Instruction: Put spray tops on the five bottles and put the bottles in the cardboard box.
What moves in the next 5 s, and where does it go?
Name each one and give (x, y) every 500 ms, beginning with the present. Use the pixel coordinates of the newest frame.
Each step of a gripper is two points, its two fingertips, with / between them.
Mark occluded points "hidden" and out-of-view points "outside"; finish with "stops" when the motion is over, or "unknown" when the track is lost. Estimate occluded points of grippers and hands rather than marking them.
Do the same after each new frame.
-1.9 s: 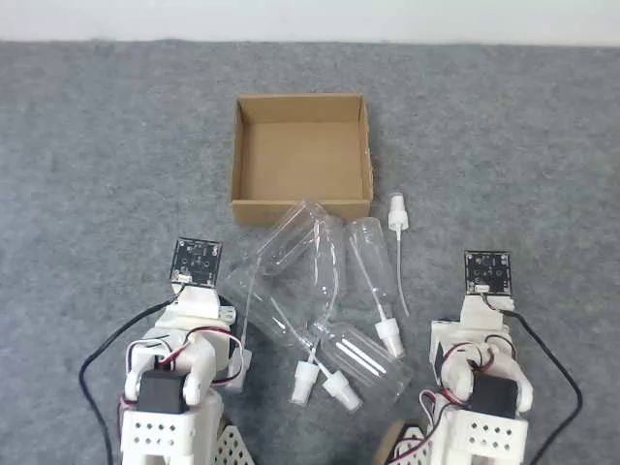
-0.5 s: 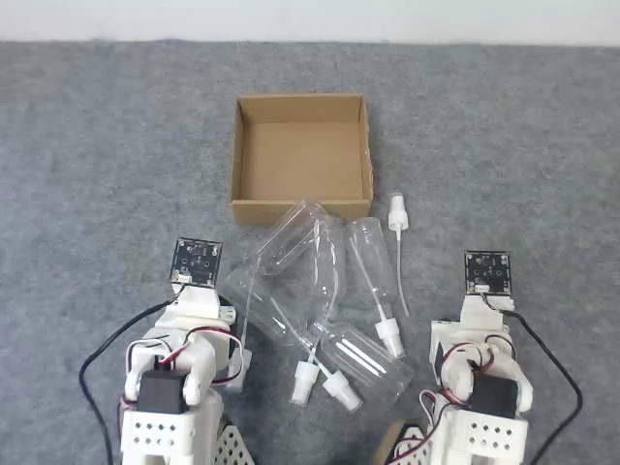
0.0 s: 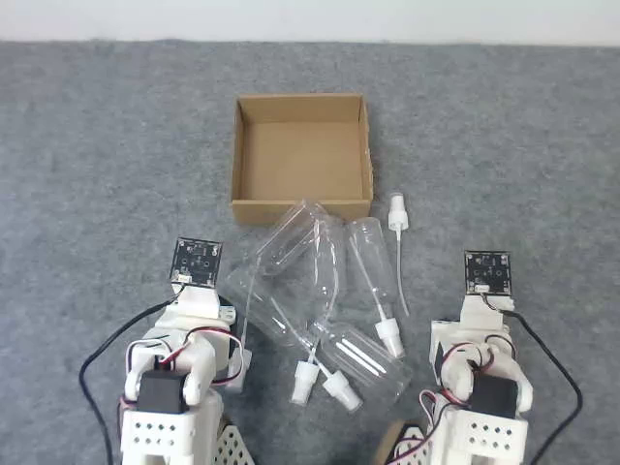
right gripper: (465, 331)/(479, 331) (465, 331)/(479, 331) (465, 331)/(479, 331) (465, 331)/(479, 331) (465, 331)/(479, 331) (465, 309)/(479, 308) (469, 274)/(483, 272) (484, 252)/(499, 250) (460, 255)/(477, 249) (404, 296)/(429, 280) (349, 337)/(380, 312)

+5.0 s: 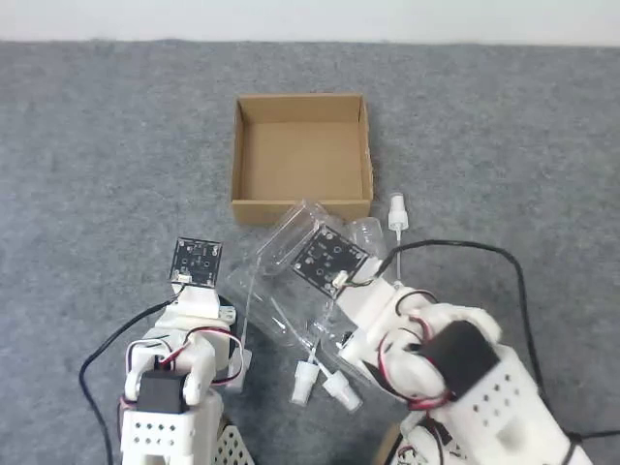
clear plastic bottle: (362, 359) hidden hidden hidden hidden hidden hidden hidden hidden (454, 295) (461, 292)
white spray top with tube: (381, 312) (381, 312) (381, 312) (381, 312) (381, 312) (381, 312) (381, 312) (386, 311) (400, 307) (409, 304) (409, 304)
right gripper: (349, 337)/(380, 312) (335, 366)/(364, 329) (335, 370)/(364, 331) (338, 372)/(366, 333) (342, 372)/(369, 334) (345, 366)/(375, 331) (348, 360)/(381, 327) (366, 339)/(404, 310) (407, 320)/(447, 296) (435, 305)/(477, 284) (440, 302)/(482, 282)

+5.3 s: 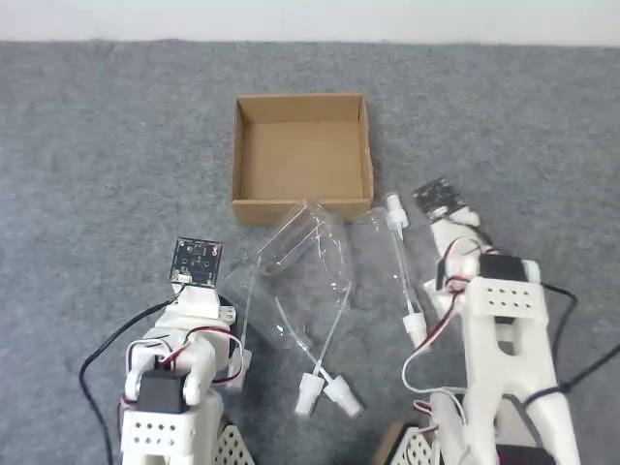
clear plastic bottle: (457, 296) (440, 310) (437, 317) (440, 310) (448, 294) (461, 277) (430, 256) (400, 248) (383, 254) (394, 251) (428, 244)
white spray top with tube: (409, 304) (406, 307) (398, 312) (393, 314) (393, 314) (393, 314) (393, 314) (393, 314) hidden hidden (396, 312)
right gripper: (437, 307)/(480, 287) (421, 320)/(462, 296) (418, 327)/(458, 302) (421, 320)/(462, 296) (426, 303)/(469, 280) (425, 264)/(477, 252) (397, 251)/(445, 234) (371, 248)/(417, 226) (356, 253)/(399, 229) (366, 247)/(411, 228) (401, 233)/(449, 227)

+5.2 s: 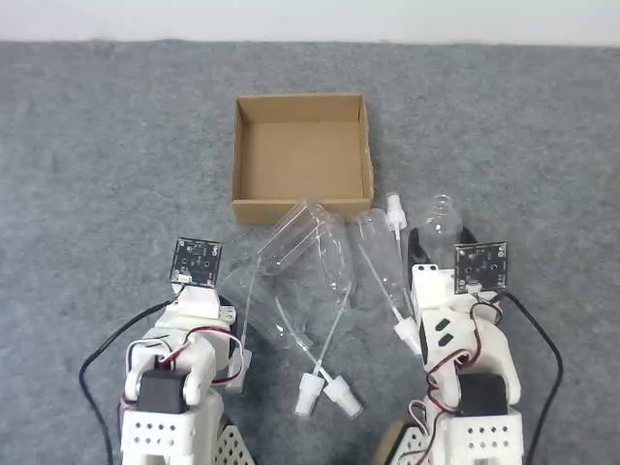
clear plastic bottle: (442, 241) (448, 240) (455, 239) (461, 237) (482, 237) (504, 237) (525, 236) (534, 238) (539, 240) stops
left gripper: (201, 316)/(213, 318) (205, 299)/(216, 304) (209, 282)/(220, 289) (212, 265)/(223, 275) (219, 263)/(233, 279) (226, 262)/(244, 284) (233, 260)/(255, 288) (274, 316)/(274, 351) (310, 349)/(302, 382) (327, 358)/(316, 389) (328, 364)/(316, 392)
right gripper: (415, 228)/(464, 227) (421, 225)/(471, 226) (428, 223)/(478, 225) (434, 221)/(484, 225) (457, 218)/(506, 228) (480, 215)/(528, 231) (503, 212)/(550, 233) (513, 214)/(560, 238) (517, 216)/(565, 240) stops

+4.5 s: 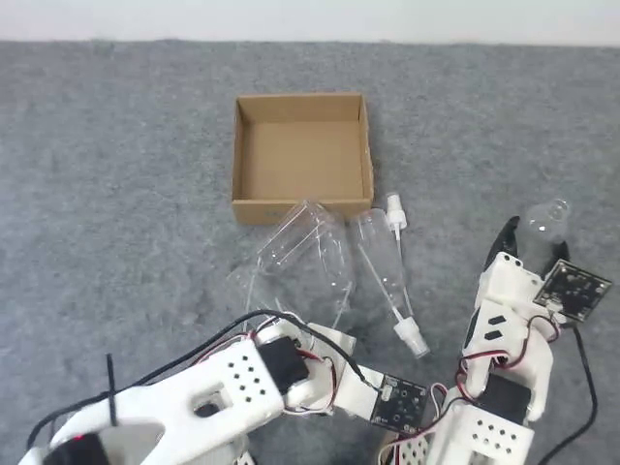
white spray top with tube: (325, 370) (325, 370) (325, 370) (318, 374) hidden hidden (322, 378) (324, 377) (334, 372) (345, 367) (347, 358)
white spray top with tube: (320, 365) (320, 365) (320, 365) (309, 366) stops
left gripper: (327, 358)/(316, 389) (328, 364)/(316, 392) (328, 370)/(316, 395) (326, 373)/(317, 392) (322, 378)/(318, 387) (322, 372)/(320, 381) (322, 370)/(320, 380) (321, 369)/(319, 379) (322, 357)/(319, 372) (322, 345)/(320, 365) (311, 324)/(313, 355)

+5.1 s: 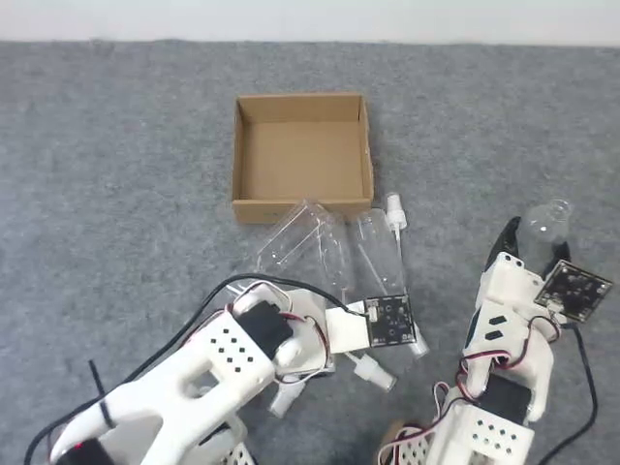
clear plastic bottle: (539, 240) (596, 262) hidden hidden hidden hidden hidden hidden hidden hidden hidden
white spray top with tube: (347, 357) (347, 357) hidden hidden (347, 357) (347, 357) hidden hidden hidden (295, 318) hidden
left gripper: (308, 320)/(312, 353) (326, 333)/(327, 366) (334, 342)/(333, 374) (345, 346)/(342, 379) (358, 350)/(353, 381) (362, 356)/(358, 381) (358, 362)/(356, 378) (353, 353)/(353, 368) (353, 356)/(353, 371) (328, 326)/(330, 341) (312, 306)/(316, 322)
right gripper: (519, 216)/(566, 241) (579, 234)/(616, 270) (607, 232)/(618, 271) outside outside outside outside outside outside (618, 242)/(618, 285) (618, 238)/(618, 281)

